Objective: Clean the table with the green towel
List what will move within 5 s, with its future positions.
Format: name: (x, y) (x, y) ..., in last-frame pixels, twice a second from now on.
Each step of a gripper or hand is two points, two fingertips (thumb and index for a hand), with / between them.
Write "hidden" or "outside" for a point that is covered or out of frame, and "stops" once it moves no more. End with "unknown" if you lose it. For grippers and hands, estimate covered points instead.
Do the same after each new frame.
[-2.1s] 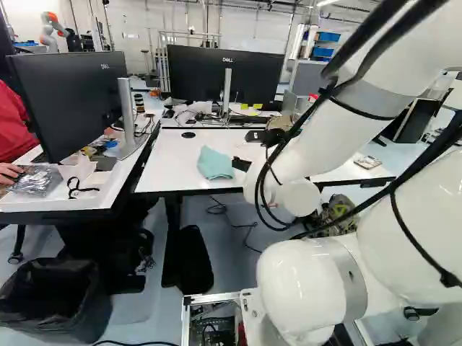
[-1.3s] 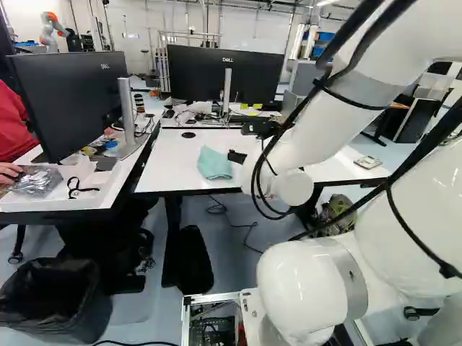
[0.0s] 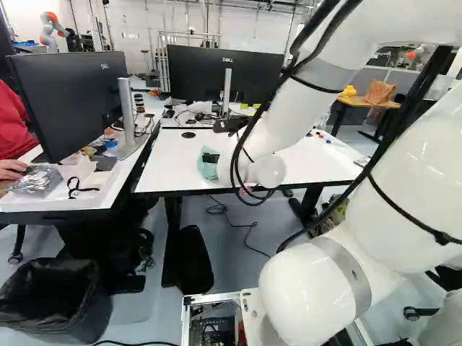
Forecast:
green towel: (214, 164) (214, 164) (214, 164) (214, 162) (216, 158) (219, 152) (224, 145) (229, 140) hidden hidden (234, 134)
human hand: (28, 166)/(25, 170) (29, 165)/(26, 168) (26, 164)/(22, 169) (26, 168)/(21, 173) (25, 168)/(20, 174) (27, 168)/(22, 174) (28, 167)/(24, 173) (25, 169)/(20, 175) stops
robot's right gripper: (207, 155)/(237, 152) (202, 162)/(232, 158) (201, 167)/(230, 163) (205, 166)/(225, 164) (212, 165)/(217, 165) (215, 159)/(219, 158) (223, 147)/(227, 146) (230, 139)/(234, 139) (230, 134)/(234, 134) stops

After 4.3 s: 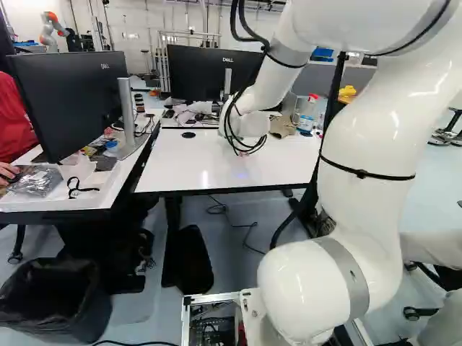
green towel: hidden hidden (234, 137) (234, 140) (234, 141) (234, 141) (234, 142) (235, 143) (240, 141) (247, 140) (250, 141)
human hand: (20, 170)/(14, 177) (22, 170)/(16, 176) (22, 170)/(17, 176) (21, 170)/(16, 176) (23, 170)/(18, 175) (24, 168)/(19, 173) (25, 166)/(20, 172) (25, 164)/(20, 170) (27, 166)/(22, 172) stops
robot's right gripper: (229, 132)/(233, 132) (230, 130)/(234, 130) (230, 136)/(234, 136) (230, 139)/(234, 140) (230, 140)/(234, 140) (230, 142)/(234, 143) (230, 146)/(234, 146) (232, 146)/(235, 146) (237, 143)/(240, 143) (245, 143)/(249, 143) (248, 144)/(251, 144)

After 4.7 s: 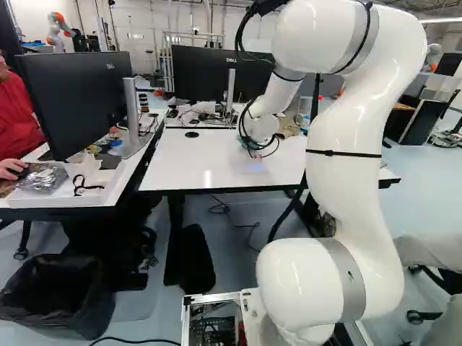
green towel: (250, 141) (250, 141) (250, 141) (246, 142) (240, 144) (236, 141) (238, 137) (245, 137) (248, 141) (247, 145) (241, 144)
robot's right gripper: (248, 144)/(251, 144) (248, 143)/(251, 143) (248, 143)/(252, 143) (246, 146)/(249, 146) (237, 146)/(241, 146) (232, 143)/(236, 143) (235, 139)/(239, 139) (243, 139)/(247, 140) (246, 143)/(250, 144) (244, 147)/(248, 148) (236, 147)/(240, 147)

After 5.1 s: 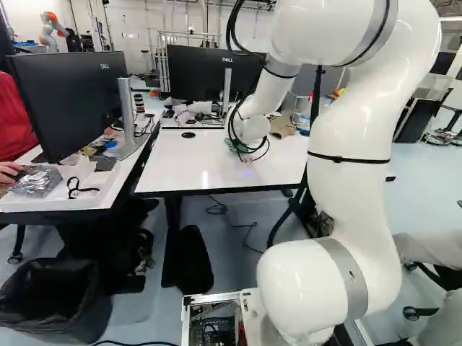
green towel: (239, 144) (238, 141) (237, 138) (237, 138) (239, 142) (240, 147) (241, 150) (244, 147) (251, 139) (259, 133) (267, 130)
robot's right gripper: (235, 146)/(239, 146) (233, 142)/(237, 142) (234, 139)/(238, 139) (234, 137)/(238, 137) (235, 141)/(239, 141) (237, 146)/(241, 146) (240, 151)/(244, 151) (241, 149)/(245, 149) (247, 138)/(252, 138) (256, 133)/(260, 134) (264, 131)/(268, 131)

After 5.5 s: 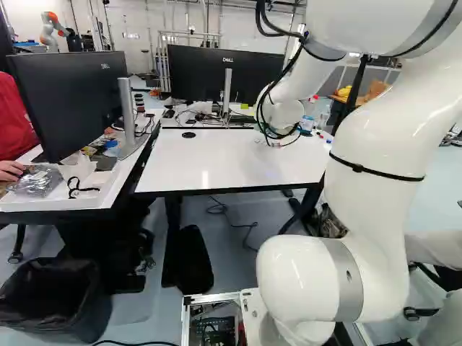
green towel: (269, 128) (264, 129) (263, 134) (262, 140) (262, 141) (262, 141) (262, 142) (263, 142) (266, 142) (271, 143) (266, 143)
robot's right gripper: (266, 127)/(270, 128) (261, 127)/(265, 128) (260, 133)/(264, 134) (259, 139)/(263, 140) (259, 139)/(263, 140) (259, 141)/(263, 141) (259, 143)/(262, 144) (259, 143)/(263, 144) (264, 141)/(268, 141) (269, 143)/(273, 143) (265, 145)/(268, 146)

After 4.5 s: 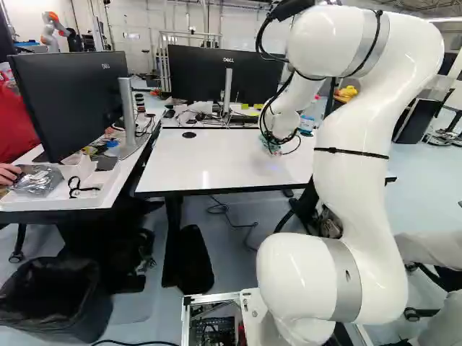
green towel: (271, 143) (266, 143) (260, 142) (255, 139) (259, 138) (266, 138) (268, 141) (267, 144) (264, 146) (262, 143) (267, 141)
robot's right gripper: (269, 143)/(273, 143) (265, 145)/(268, 146) (255, 144)/(259, 144) (251, 140)/(255, 141) (257, 138)/(260, 139) (265, 138)/(268, 139) (266, 142)/(269, 142) (264, 146)/(268, 146) (258, 148)/(262, 148) (259, 144)/(262, 145) (263, 141)/(267, 141)

